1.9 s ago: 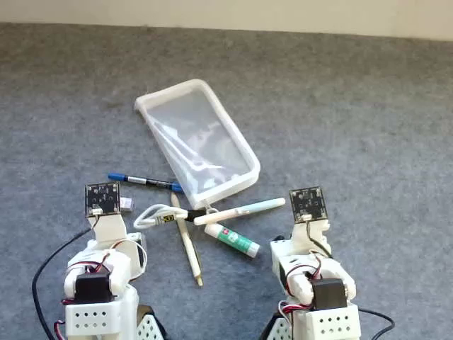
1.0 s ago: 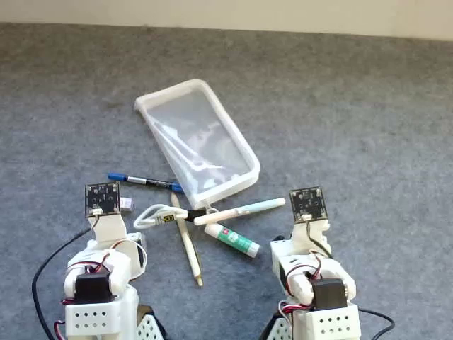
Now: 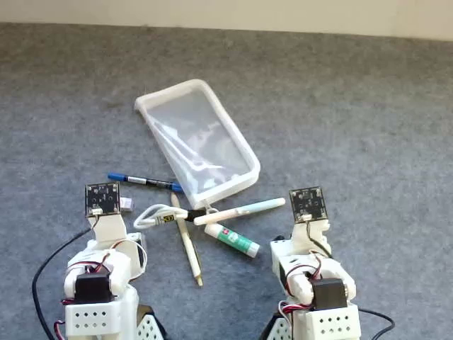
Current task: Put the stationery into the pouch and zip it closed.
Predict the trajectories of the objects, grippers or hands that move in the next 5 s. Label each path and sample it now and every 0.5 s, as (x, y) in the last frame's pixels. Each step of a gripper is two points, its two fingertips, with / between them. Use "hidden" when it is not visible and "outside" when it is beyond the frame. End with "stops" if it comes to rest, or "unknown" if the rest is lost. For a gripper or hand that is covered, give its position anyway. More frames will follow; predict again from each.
translucent zipper pouch: (199, 142) (199, 142) (199, 142) (199, 142) (199, 142) (198, 143) (197, 143) (195, 144) (193, 146) stops
pastel pink and blue pen: (240, 211) (240, 211) (240, 211) (240, 211) (240, 211) (240, 211) (240, 212) (241, 216) (243, 223) (244, 230) (244, 231)
green and white glue stick: (232, 239) (232, 239) (232, 239) (232, 239) (232, 239) (232, 239) (232, 239) (231, 242) (230, 245) (230, 249) (229, 250)
right gripper: (281, 239)/(287, 239) (284, 235)/(289, 234) (286, 230)/(292, 229) (289, 211)/(295, 211) (274, 189)/(279, 188) (241, 194)/(247, 192) (223, 204)/(230, 202) (215, 211)/(222, 209) (214, 217)/(221, 215) (212, 224)/(219, 220) (205, 226)/(214, 221)

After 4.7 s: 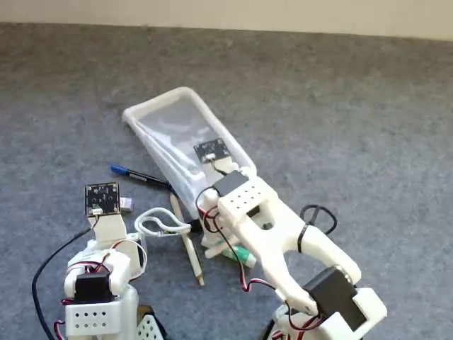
translucent zipper pouch: (191, 147) (191, 147) (191, 147) (191, 147) (191, 147) (191, 146) (193, 145) (194, 144) (194, 142) (191, 138) (189, 135)
right gripper: (212, 226)/(219, 222) (200, 226)/(212, 221) (190, 225)/(206, 220) (187, 223)/(208, 222) (190, 227)/(208, 228) (197, 226)/(204, 227) (207, 221)/(214, 220) (217, 216)/(224, 213) (224, 210)/(231, 206) (217, 202)/(224, 198) (210, 194)/(217, 190)

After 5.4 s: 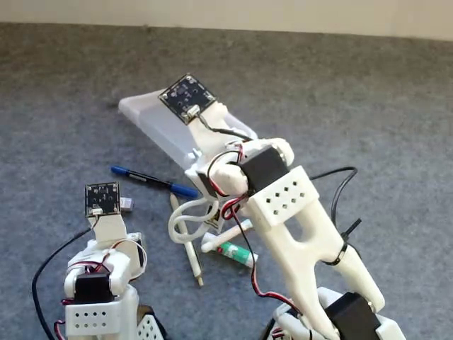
translucent zipper pouch: (188, 133) (185, 135) (185, 139) (185, 139) (186, 140) (186, 142) (184, 145) (184, 145) (187, 148) (189, 150) (192, 151)
left gripper: (123, 242)/(129, 242) (122, 231)/(129, 231) (123, 210)/(139, 212) (129, 194)/(161, 203) (133, 182)/(178, 196) (132, 179)/(180, 194) (139, 174)/(184, 187) (146, 171)/(186, 181) (146, 175)/(187, 187) (146, 178)/(189, 193) (147, 181)/(190, 198)
right gripper: (207, 191)/(214, 186) (196, 180)/(203, 175) (189, 172)/(196, 166) (189, 174)/(196, 168) (190, 176)/(197, 170) (190, 181)/(197, 176) (187, 194)/(194, 188) (194, 200)/(201, 195) (193, 203)/(200, 197) (191, 206)/(198, 200) (190, 208)/(197, 203)

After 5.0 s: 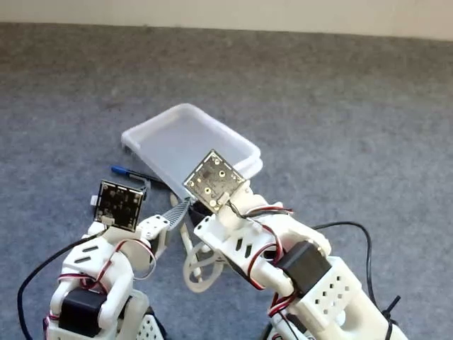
translucent zipper pouch: (192, 151) (190, 153) (189, 152) (177, 145) (207, 160) (182, 156) (173, 154) (167, 153) (168, 152) (178, 151) (191, 150)
left gripper: (147, 181)/(190, 198) (145, 188)/(188, 205) (152, 183)/(189, 199) (148, 183)/(166, 186) (140, 177)/(147, 179) (118, 176)/(124, 178) (111, 177)/(117, 178) (107, 178)/(113, 178) (107, 178)/(112, 178) (110, 177)/(121, 178) (118, 176)/(142, 178)
right gripper: (190, 208)/(197, 203) (190, 208)/(197, 203) (190, 208)/(197, 203) (188, 206)/(195, 200) (188, 207)/(195, 201) (195, 200)/(202, 194) (203, 193)/(210, 187) (210, 187)/(218, 181) (214, 183)/(223, 176) (218, 180)/(227, 173) (220, 179)/(230, 171)

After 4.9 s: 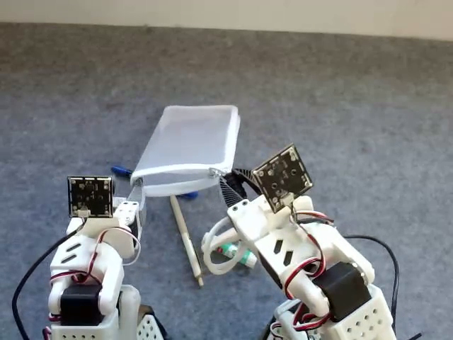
translucent zipper pouch: (190, 151) (195, 148) (194, 156) (189, 162) (185, 159) (173, 157) (161, 157) (152, 152) (143, 148) stops
pastel pink and blue pen: (240, 229) (240, 229) (240, 229) (240, 229) (240, 229) (236, 222) (229, 208) stops
left gripper: (117, 177)/(139, 179) (124, 172)/(150, 175) (126, 179)/(153, 183) (123, 186)/(146, 189) (126, 181)/(134, 183) (115, 178)/(122, 179) (103, 166)/(109, 167) (98, 159)/(104, 160) (92, 153)/(99, 154) stops
right gripper: (220, 178)/(230, 171) (220, 179)/(230, 171) (210, 198)/(220, 190) (203, 215)/(212, 206) (203, 215)/(212, 206) (236, 186)/(263, 164) (251, 181)/(280, 161) (251, 182)/(278, 169) (250, 183)/(277, 176) (251, 182)/(278, 182) (251, 184)/(278, 187)

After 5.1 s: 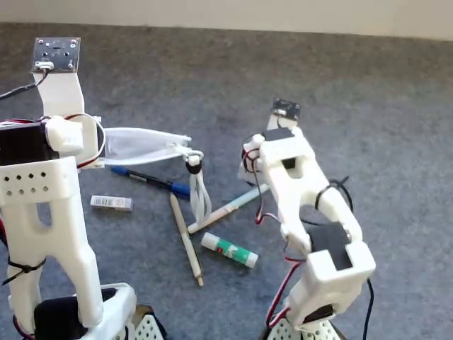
pastel pink and blue pen: (229, 208) (231, 210) (237, 205) (244, 201) (253, 193) (247, 184) (229, 178) (193, 161) (182, 152) (171, 144) (159, 135)
green and white glue stick: (229, 250) (230, 251) (234, 256) (236, 260) stops
right gripper: (251, 184)/(277, 188) (258, 182)/(269, 188) (259, 172)/(269, 178) (261, 162)/(272, 167) (268, 157)/(280, 161) (258, 152)/(269, 152) (239, 139)/(251, 135) (208, 135)/(219, 127) (194, 128)/(205, 121) (180, 122)/(190, 114) (166, 115)/(176, 107)

